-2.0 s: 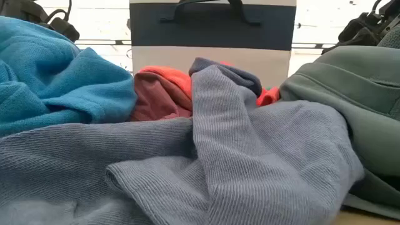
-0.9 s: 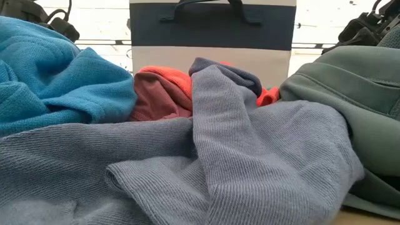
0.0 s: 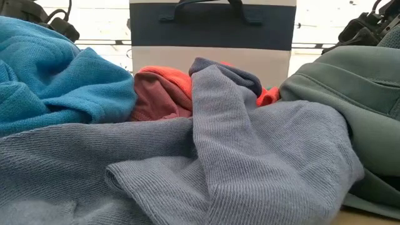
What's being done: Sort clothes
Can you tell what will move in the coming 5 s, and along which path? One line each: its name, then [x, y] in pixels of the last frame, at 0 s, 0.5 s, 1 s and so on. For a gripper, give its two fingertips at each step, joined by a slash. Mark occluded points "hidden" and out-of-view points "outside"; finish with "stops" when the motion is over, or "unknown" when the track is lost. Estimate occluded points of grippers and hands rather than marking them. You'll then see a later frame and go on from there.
left gripper: [82, 59]/[79, 56] [82, 59]/[79, 56] [82, 59]/[79, 56] [82, 59]/[79, 56] [86, 59]/[84, 55] [87, 59]/[85, 54] [89, 56]/[88, 51] [97, 41]/[96, 37] [105, 27]/[104, 23] [109, 33]/[109, 29] [110, 52]/[111, 48]
right gripper: [321, 51]/[321, 56] [321, 51]/[321, 56] [318, 52]/[319, 57] [316, 54]/[317, 59] [313, 53]/[314, 58] [313, 47]/[314, 53] [313, 41]/[314, 47] [311, 35]/[311, 41] [308, 29]/[307, 35] [307, 23]/[305, 30] [305, 25]/[303, 33]

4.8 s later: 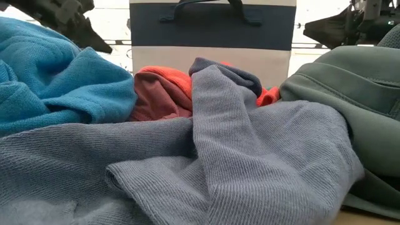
coral orange cloth: [170, 81] [170, 81] [170, 81] [170, 81] [170, 81] [175, 76] [171, 80] [174, 82] [185, 64] [204, 26] hidden
left gripper: [111, 53]/[112, 49] [109, 51]/[110, 45] [93, 56]/[99, 50] [85, 54]/[98, 47] [115, 59]/[129, 54] [152, 67]/[162, 61] [138, 70]/[167, 65] [152, 75]/[170, 71] [169, 52]/[180, 50] [186, 0]/[196, 0] outside
right gripper: [305, 25]/[303, 33] [305, 24]/[303, 33] [305, 24]/[303, 33] [305, 30]/[303, 39] [307, 37]/[304, 47] [312, 36]/[307, 47] [315, 33]/[309, 46] stops

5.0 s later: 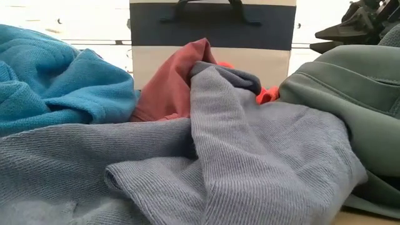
bright red cloth: [248, 88] [248, 88] [248, 88] [248, 88] [248, 88] [248, 89] [249, 90] [249, 91] [249, 91] [250, 91] [252, 60]
left gripper: outside outside outside outside outside outside outside [106, 79]/[224, 79] [123, 86]/[236, 77] [132, 89]/[241, 79] [135, 89]/[241, 83]
right gripper: [315, 34]/[309, 46] [315, 34]/[309, 46] [315, 35]/[309, 47] [315, 39]/[310, 51] [315, 42]/[310, 53] [315, 43]/[310, 54] [315, 44]/[310, 55] stops

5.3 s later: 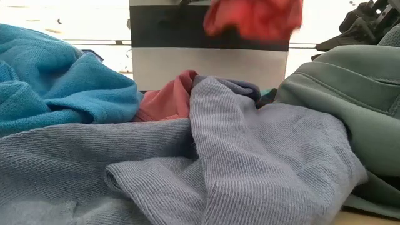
left gripper: outside outside outside outside outside outside [127, 7]/[134, 4] [120, 37]/[126, 33] [111, 74]/[116, 70] [113, 89]/[128, 85] [118, 96]/[136, 92]
right gripper: [315, 47]/[311, 58] [315, 47]/[311, 58] [315, 47]/[311, 58] [315, 47]/[311, 58] [316, 50]/[313, 60] [315, 54]/[314, 64] [313, 57]/[313, 66] [312, 57]/[312, 66] [312, 57]/[312, 66] [316, 61]/[316, 71] [317, 62]/[316, 71]

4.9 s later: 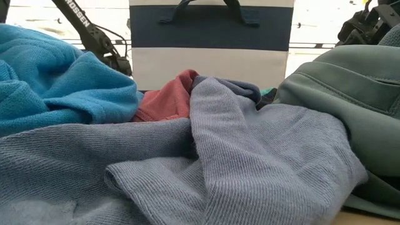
black garment: hidden hidden hidden hidden [105, 76] [107, 47] [116, 35] [94, 28] [107, 33] [112, 38] [123, 39]
left gripper: [118, 95]/[136, 91] [122, 99]/[134, 96] [125, 99]/[130, 97] [116, 94]/[121, 92] [99, 55]/[105, 53] [105, 11]/[111, 9] outside outside outside outside outside
right gripper: [317, 62]/[316, 71] [317, 62]/[316, 71] [317, 62]/[316, 71] [314, 58]/[313, 67] [311, 33]/[308, 46] [319, 0]/[327, 0] outside outside outside outside outside

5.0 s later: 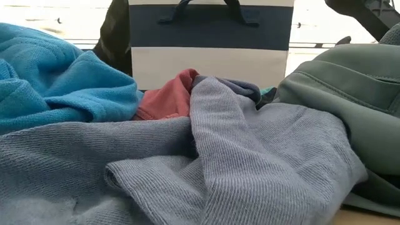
black garment: [123, 39] [128, 35] hidden [292, 36] [292, 64] hidden hidden hidden hidden hidden hidden
left gripper: outside outside outside outside outside outside outside outside [88, 12]/[94, 9] [41, 21]/[60, 20] [34, 41]/[56, 43]
right gripper: outside outside outside outside [289, 65]/[295, 70] [301, 77]/[314, 82] [306, 79]/[321, 83] [304, 72]/[316, 76] [295, 31]/[301, 41] [290, 5]/[300, 9] [285, 0]/[292, 3]

